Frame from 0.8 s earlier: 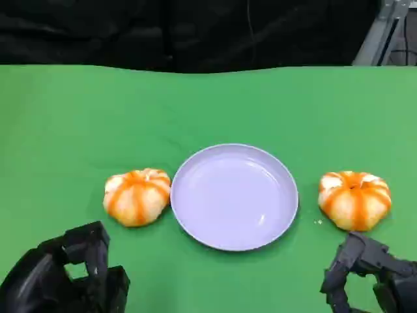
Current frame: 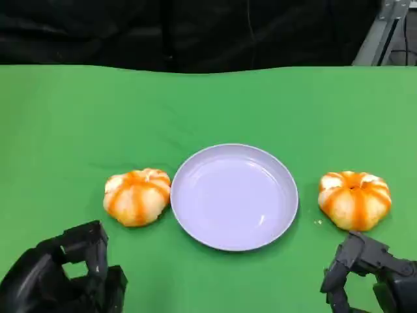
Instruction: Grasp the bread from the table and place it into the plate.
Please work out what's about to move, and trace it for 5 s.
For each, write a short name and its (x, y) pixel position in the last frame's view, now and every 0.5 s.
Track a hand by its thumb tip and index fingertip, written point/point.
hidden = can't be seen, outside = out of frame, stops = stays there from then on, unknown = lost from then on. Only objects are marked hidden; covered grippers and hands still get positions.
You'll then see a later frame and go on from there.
orange-striped bread roll: (137, 197) (137, 197) (137, 197) (137, 197) (137, 197) (137, 196) (137, 195) (138, 195) (139, 195) (143, 182) (174, 168)
left robot hand: (118, 276)/(98, 298) (133, 268)/(123, 256) (148, 260)/(148, 214) (163, 252)/(173, 171) (150, 237)/(155, 168) (141, 230)/(143, 173) (138, 224)/(138, 176) (139, 222)/(141, 178) (141, 220)/(143, 181) (144, 207)/(147, 169) (171, 194)/(178, 153)

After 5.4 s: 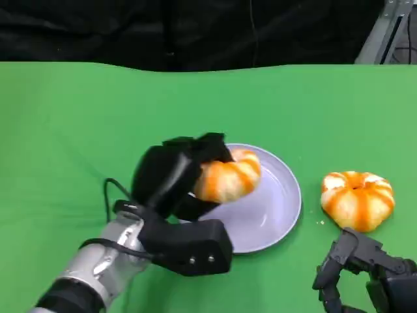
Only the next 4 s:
orange-striped bread roll: (225, 177) (234, 190) (237, 204) (233, 206) (229, 209) stops
left robot hand: (219, 203)/(233, 161) (223, 212)/(243, 173) (220, 220)/(246, 185) (216, 218)/(237, 172) (213, 216)/(228, 159) (197, 227)/(207, 173) (155, 257)/(153, 237) (123, 279)/(100, 295) (123, 286)/(92, 306)
right robot hand: (344, 309)/(335, 312) (339, 310)/(330, 312) (334, 312)/(324, 312) (335, 312)/(326, 312) (337, 312)/(327, 312) (339, 312)/(330, 312) (340, 311)/(331, 312) (341, 308)/(332, 312) (345, 308)/(336, 312)

